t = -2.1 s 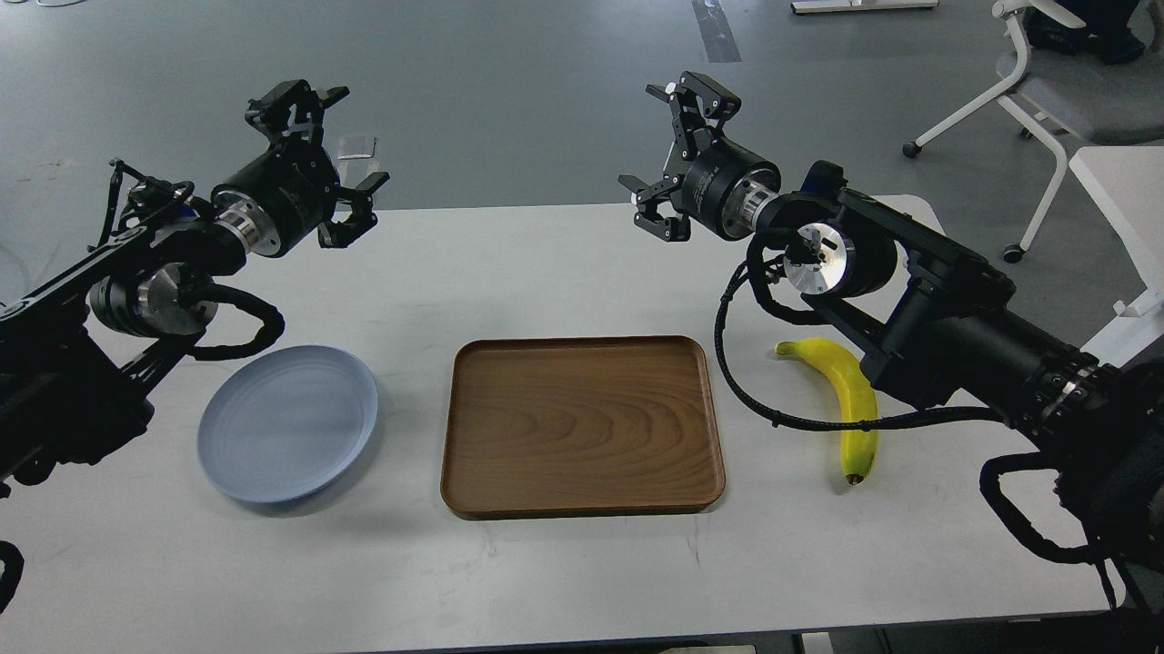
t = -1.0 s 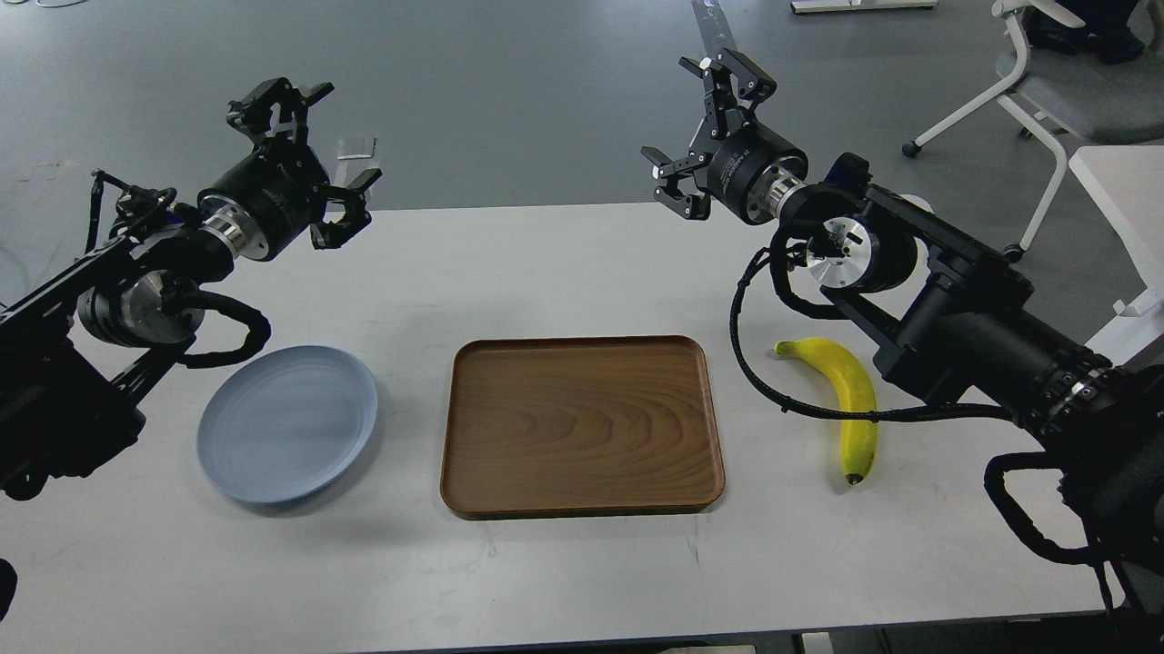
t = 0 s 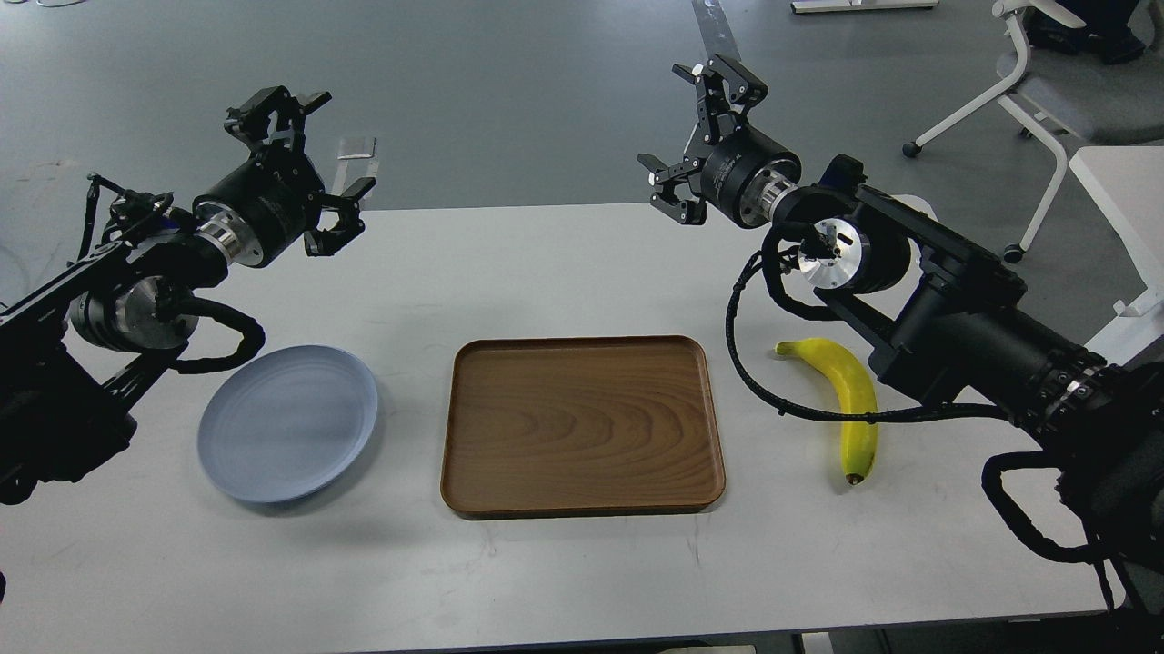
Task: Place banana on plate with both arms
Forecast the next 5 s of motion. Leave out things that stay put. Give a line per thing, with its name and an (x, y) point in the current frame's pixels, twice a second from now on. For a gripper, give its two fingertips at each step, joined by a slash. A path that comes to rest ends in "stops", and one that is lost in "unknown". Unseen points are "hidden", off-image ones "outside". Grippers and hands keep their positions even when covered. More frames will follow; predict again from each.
light blue plate: (289, 423) (289, 423) (289, 423) (289, 423) (289, 423) (289, 423) (313, 415) (447, 368) (575, 380) (598, 400) (584, 414)
robot's left gripper: (320, 100)/(364, 176) (343, 78)/(324, 128) (283, 259)/(225, 252) (243, 358)/(185, 352) (227, 400)/(202, 401) (212, 408)/(212, 408) (227, 399)/(227, 399) (382, 293)/(382, 293) (539, 325)/(539, 325) (536, 347)/(536, 347) (544, 368)/(511, 346)
robot's right gripper: (684, 75)/(648, 155) (685, 73)/(650, 153) (721, 63)/(681, 143) (759, 122)/(716, 193) (762, 128)/(719, 198) (769, 135)/(726, 204) (777, 132)/(734, 200) (795, 117)/(749, 187) (818, 108)/(771, 178) stops

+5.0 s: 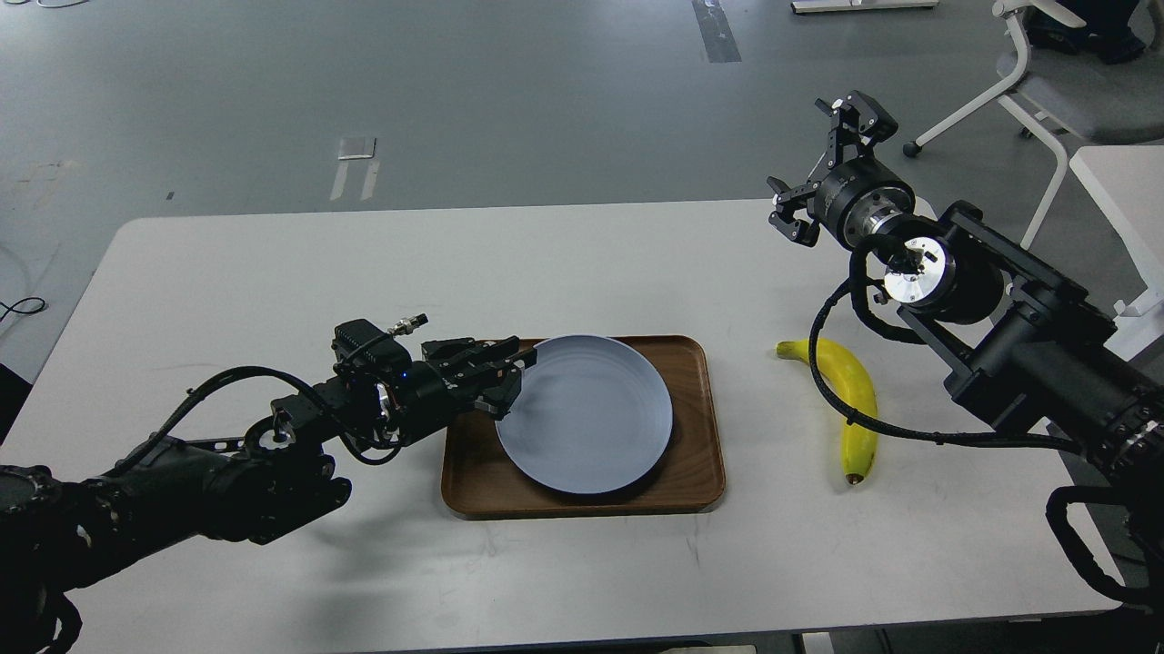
yellow banana: (844, 398) (844, 398) (844, 398) (844, 398) (844, 398) (844, 398) (844, 398) (821, 394) (822, 391) (784, 369) (664, 341)
robot's left gripper: (544, 368)/(510, 346) (555, 380)/(512, 351) (552, 376)/(508, 346) (529, 204)/(475, 197) (408, 37)/(411, 112) (394, 83)/(403, 157) (395, 109)/(402, 181) (388, 106)/(396, 178) (389, 110)/(395, 180) (386, 119)/(392, 189) (387, 125)/(393, 194)
robot's right gripper: (825, 110)/(778, 179) (834, 109)/(787, 179) (845, 108)/(797, 178) (858, 72)/(846, 148) (808, 311)/(865, 309) (840, 360)/(895, 360) (858, 382)/(901, 382) (832, 362)/(875, 361) (824, 393)/(831, 392) (791, 352)/(791, 352) (654, 348)/(654, 348)

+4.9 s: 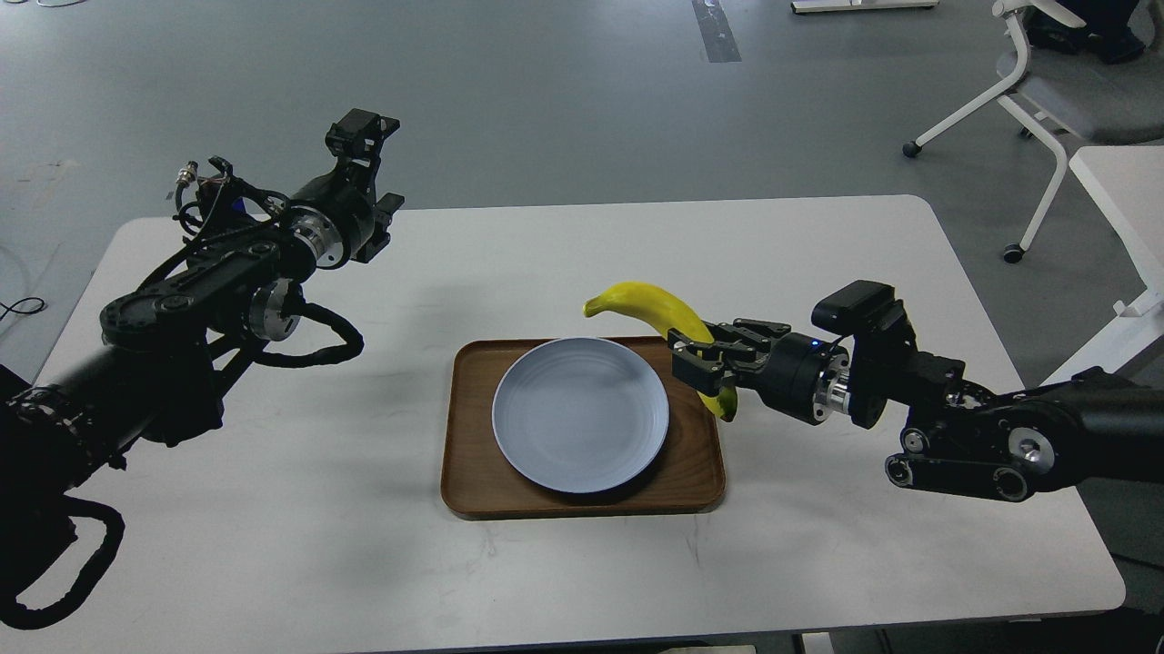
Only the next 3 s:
yellow banana: (677, 336) (608, 363) (595, 378) (594, 386) stops
robot's left gripper: (387, 123)/(393, 192) (382, 131)/(388, 200) (369, 137)/(375, 205) (373, 132)/(380, 200) (396, 99)/(420, 175) (362, 121)/(398, 196) (346, 113)/(386, 187)
robot's right gripper: (674, 339)/(674, 339) (613, 364)/(613, 364) (591, 384)/(642, 359) (591, 272)/(646, 272) outside/(722, 79) (711, 33)/(694, 119) (689, 94)/(669, 177)

